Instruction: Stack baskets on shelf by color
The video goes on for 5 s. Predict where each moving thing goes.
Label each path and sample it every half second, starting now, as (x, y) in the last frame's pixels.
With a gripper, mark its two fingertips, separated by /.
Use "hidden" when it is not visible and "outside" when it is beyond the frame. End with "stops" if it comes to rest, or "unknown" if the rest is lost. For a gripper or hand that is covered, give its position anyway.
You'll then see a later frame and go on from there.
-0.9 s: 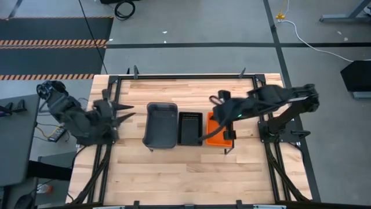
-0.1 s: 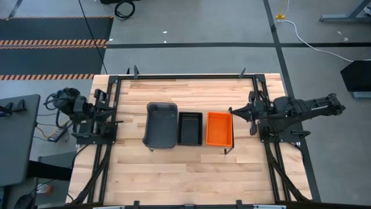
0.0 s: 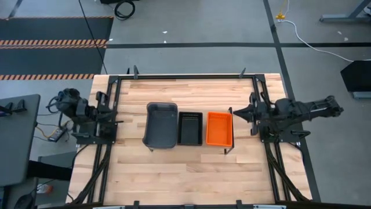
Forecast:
robot's left gripper: (117, 112)/(117, 112) (130, 122)/(130, 122) (139, 129)/(139, 129) (140, 130)/(140, 130) (143, 131)/(143, 131) stops

